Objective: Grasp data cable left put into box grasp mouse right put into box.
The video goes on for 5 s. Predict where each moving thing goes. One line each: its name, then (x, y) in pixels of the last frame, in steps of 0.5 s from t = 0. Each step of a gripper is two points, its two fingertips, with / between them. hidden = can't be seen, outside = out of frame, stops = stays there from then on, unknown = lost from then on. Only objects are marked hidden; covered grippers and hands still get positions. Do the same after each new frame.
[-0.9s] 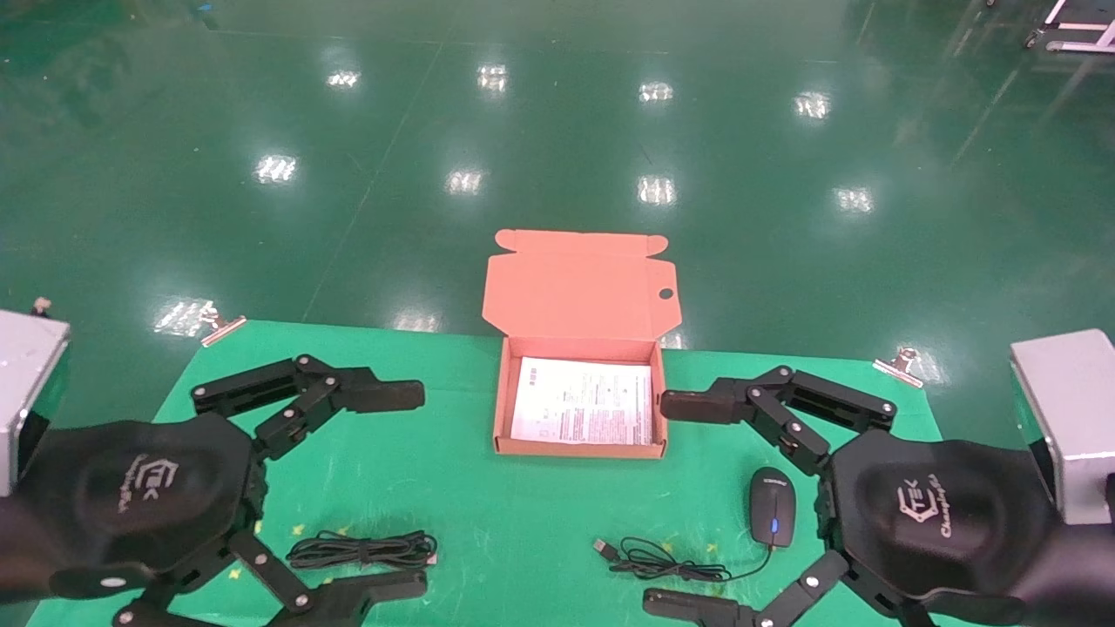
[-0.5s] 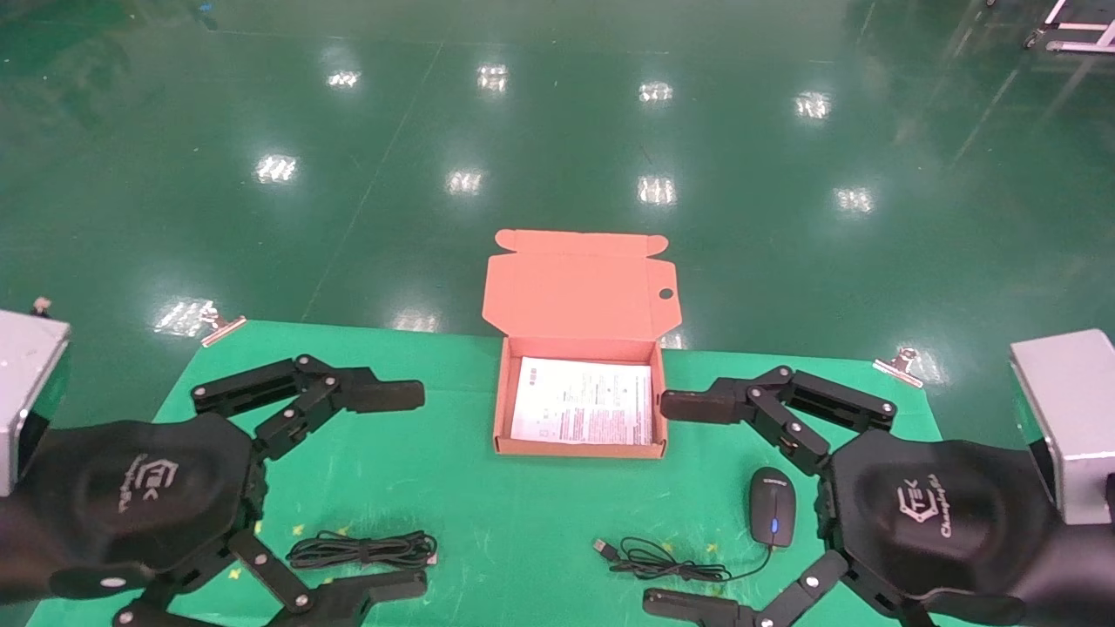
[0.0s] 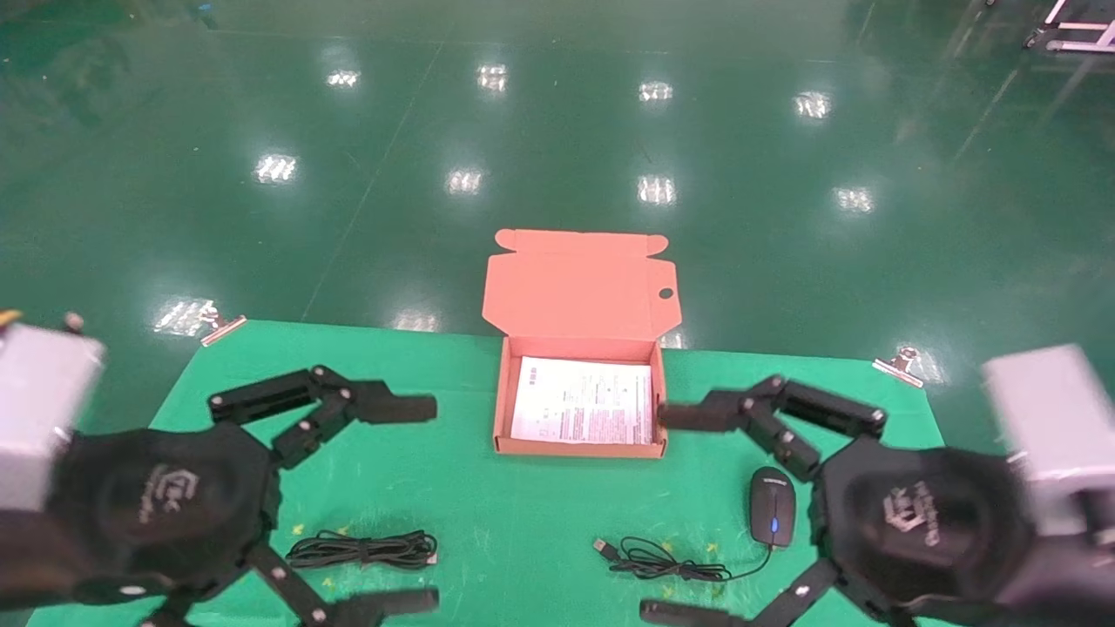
black coiled data cable: (362, 550) (362, 550) (362, 550) (362, 550) (362, 550) (362, 550) (362, 550) (362, 550) (368, 542) (362, 524) (390, 338)
black wired mouse: (772, 507) (772, 507) (772, 507) (772, 507) (772, 507) (772, 507) (772, 507) (772, 507) (772, 507) (773, 503) (710, 373)
robot's left gripper: (427, 588)/(429, 442) outside/(443, 513) (377, 620)/(409, 532) (339, 619)/(368, 541) (350, 615)/(362, 542) (354, 596)/(357, 527) (349, 585)/(351, 521) (354, 582)/(355, 532) (357, 570)/(358, 547) (356, 520)/(356, 511) (373, 364)/(373, 355)
robot's right gripper: (669, 613)/(671, 468) outside/(686, 551) outside/(736, 561) outside/(741, 564) outside/(727, 569) (721, 625)/(706, 551) (715, 618)/(702, 549) (711, 609)/(701, 558) (705, 594)/(702, 573) (713, 535)/(712, 530) (712, 314)/(712, 310)

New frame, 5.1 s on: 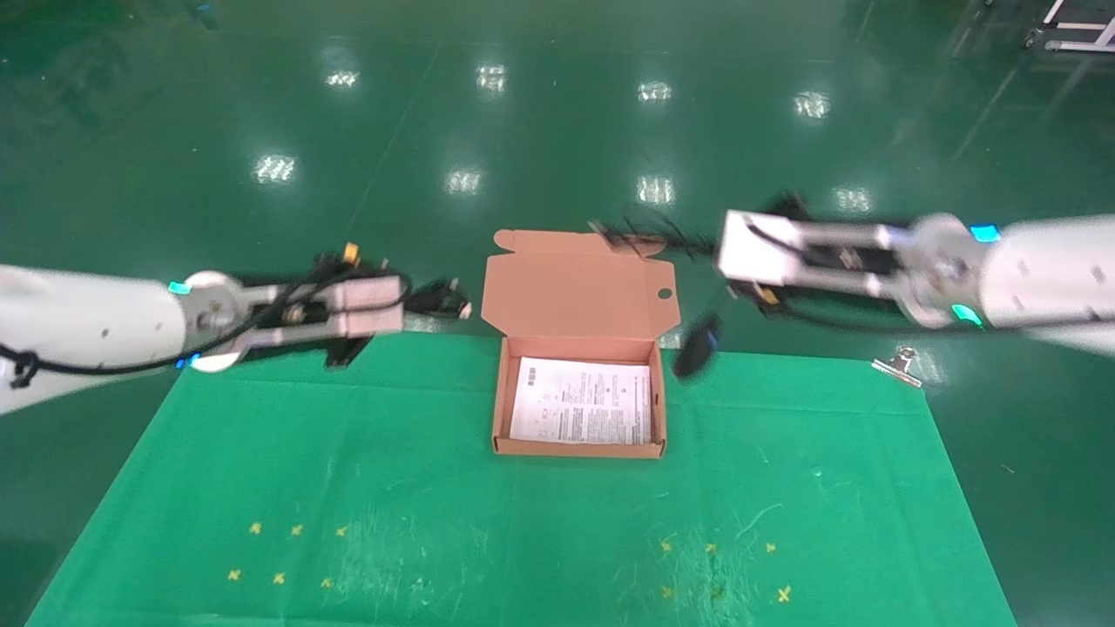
black coiled data cable: (395, 301) (436, 204) (420, 226) (387, 286) (354, 307) (354, 307) (378, 313) (479, 345) (564, 373) (570, 374) (577, 375)
black wired mouse: (697, 347) (627, 216) (608, 244) (598, 333) (545, 387) (551, 416) (560, 420) stops
robot's left gripper: (382, 334)/(382, 325) (415, 239)/(414, 230) (403, 255)/(402, 246) (365, 308)/(364, 300) (334, 328)/(333, 320) (333, 329)/(332, 320) (359, 335)/(359, 326) (462, 361)/(462, 353) (538, 390)/(539, 382) (561, 402)/(562, 394) (544, 371)/(544, 353)
robot's right gripper: (696, 270)/(697, 266) (617, 134)/(617, 129) (587, 164)/(588, 160) (565, 255)/(565, 251) (554, 311)/(555, 307) (592, 366)/(593, 362) (602, 387)/(604, 381) (668, 355)/(677, 332) (734, 337)/(757, 288) (747, 342)/(777, 280) (749, 306)/(779, 239)

